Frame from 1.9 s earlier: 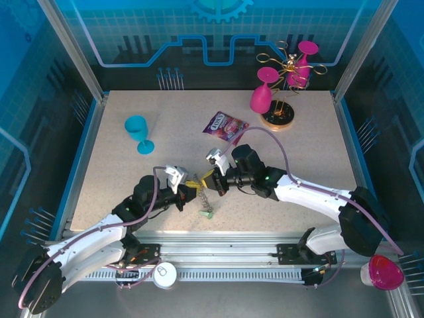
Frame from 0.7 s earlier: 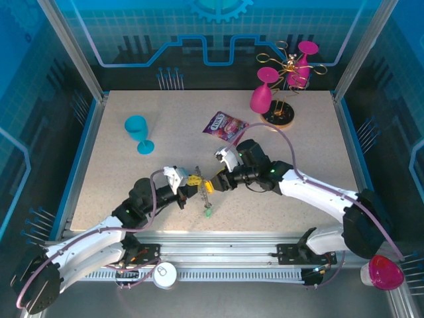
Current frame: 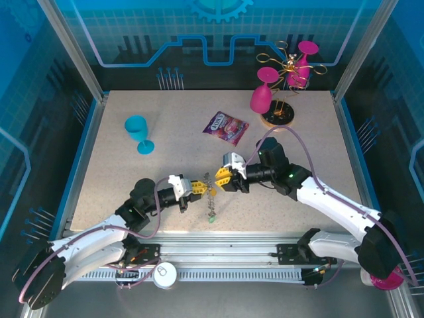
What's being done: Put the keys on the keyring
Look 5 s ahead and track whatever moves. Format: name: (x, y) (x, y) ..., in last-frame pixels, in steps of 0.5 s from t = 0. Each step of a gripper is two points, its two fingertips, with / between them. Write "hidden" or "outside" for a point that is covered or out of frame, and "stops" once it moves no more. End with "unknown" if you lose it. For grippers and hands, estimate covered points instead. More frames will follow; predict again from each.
metal keyring disc: (209, 193) (208, 195) (209, 197) (211, 196) (213, 195) (211, 198) (217, 198) (226, 196) stops
key with yellow tag: (213, 191) (213, 194) (214, 195) (215, 193) (216, 191) hidden hidden (248, 196) stops
key with green tag: (211, 219) (209, 221) (210, 222) (215, 220) (219, 218) (213, 221) (221, 222) (233, 222) stops
robot's left gripper: (207, 187)/(207, 187) (208, 189)/(208, 190) (209, 191)/(209, 191) (207, 185)/(208, 188) (203, 184)/(206, 190) (204, 184)/(207, 191) (212, 187)/(212, 187) (204, 183)/(207, 188) (217, 184)/(221, 189) (207, 175)/(214, 178) (195, 169)/(203, 171)
robot's right gripper: (216, 183)/(216, 178) (212, 190)/(212, 185) (210, 190)/(209, 188) (211, 188)/(211, 187) (214, 186)/(214, 186) (210, 188)/(210, 188) (207, 188)/(207, 187) (234, 177)/(238, 174) (249, 191)/(256, 191) (247, 174)/(253, 171) (245, 193)/(247, 187)

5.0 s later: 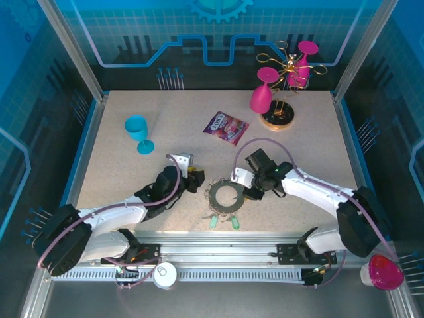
key with yellow tag: (248, 196) hidden hidden (241, 196) (229, 194) (226, 197) (227, 196) (226, 196) stops
key with green tag: (233, 222) (233, 222) (232, 221) (230, 219) (224, 214) (220, 217) (225, 221) stops
robot's left gripper: (195, 169)/(203, 171) (195, 168)/(202, 170) (195, 167)/(202, 169) (199, 168)/(205, 171) (211, 182)/(213, 186) (218, 187)/(220, 192) (220, 188)/(221, 193) (219, 187)/(221, 192) (220, 188)/(220, 193) (219, 192)/(219, 192) (218, 193)/(218, 193)
robot's right gripper: (245, 193)/(247, 187) (245, 200)/(247, 193) (244, 196)/(244, 195) (241, 190)/(241, 190) (230, 188)/(230, 188) (224, 190)/(224, 190) (223, 191)/(223, 191) (223, 189)/(223, 189) (221, 190)/(221, 190) (220, 192)/(220, 191) (226, 189)/(227, 180)

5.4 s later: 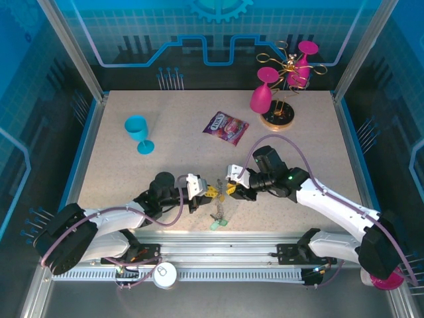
key with green tag: (223, 221) (219, 222) (219, 222) (218, 222) (217, 222) (218, 223) (217, 224) (217, 221) (212, 219) (214, 218) (218, 218)
robot's right gripper: (228, 192)/(228, 187) (227, 193)/(227, 188) (221, 194)/(222, 189) (220, 192)/(220, 192) (220, 190)/(220, 190) (218, 193)/(218, 192) (224, 191)/(225, 183) (221, 197)/(222, 187) (217, 194)/(217, 193) (219, 200)/(220, 191) (222, 193)/(223, 186)

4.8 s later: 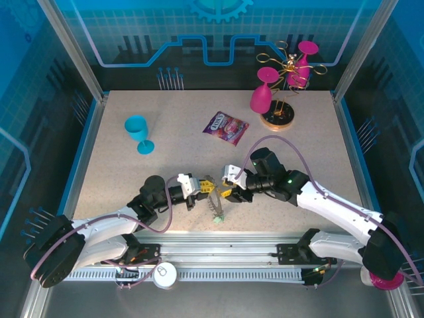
key with green tag: (220, 217) (216, 218) (218, 217) (218, 217) (217, 218) (218, 217) (218, 216) (218, 216) (217, 215) (214, 216) (211, 218)
key with pale green tag: (217, 219) (213, 219) (216, 219) (216, 220) (215, 220) (216, 220) (216, 219) (216, 218) (216, 217) (211, 218) (207, 218)
robot's right gripper: (223, 194)/(224, 185) (221, 191)/(222, 184) (219, 189)/(220, 184) (219, 189)/(220, 186) (219, 189)/(219, 188) (217, 191)/(217, 190) (220, 193)/(221, 186) (222, 183)/(223, 178) (218, 184)/(218, 181) (218, 183)/(218, 183) (215, 185)/(215, 185)

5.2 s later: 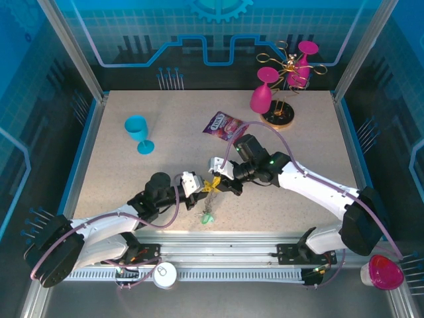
key with yellow tag: (216, 189) (211, 191) (209, 189) (214, 188) (214, 187) (211, 187) (208, 187) (208, 187) (208, 186) (211, 185) (213, 185)
key with green tag: (209, 218) (215, 222) (215, 222) (214, 222) (215, 221) (218, 218) (219, 217) (217, 218) (216, 216) (213, 215) (212, 214)
key with pale green tag: (205, 219) (210, 219) (211, 219) (210, 218) (211, 217) (215, 219) (217, 221) (216, 220) (215, 218) (212, 216) (210, 215)
robot's right gripper: (214, 186)/(214, 186) (219, 190)/(220, 182) (216, 188)/(218, 181) (212, 184)/(212, 184) (214, 184)/(214, 183) (212, 188)/(212, 187) (220, 188)/(221, 180) (216, 185)/(217, 183) (215, 184)/(215, 184) (216, 186)/(217, 178) (213, 182)/(213, 182)

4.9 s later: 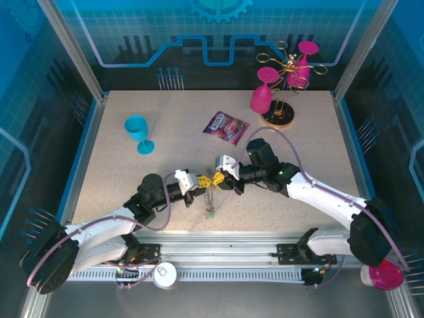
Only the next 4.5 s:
key with green tag: (211, 214) (216, 214) (221, 215) (220, 213) (219, 213) (217, 217) (221, 221) (222, 217) (222, 215) (219, 215)
key with pale green tag: (209, 215) (211, 215) (212, 215) (217, 215) (219, 217) (217, 221) (220, 223) (220, 220) (221, 217) (219, 217)
robot's right gripper: (213, 182)/(213, 181) (214, 183)/(214, 183) (215, 188)/(215, 187) (218, 188)/(218, 180) (215, 185)/(215, 182) (216, 187)/(216, 187) (217, 191)/(216, 184) (221, 187)/(221, 180) stops

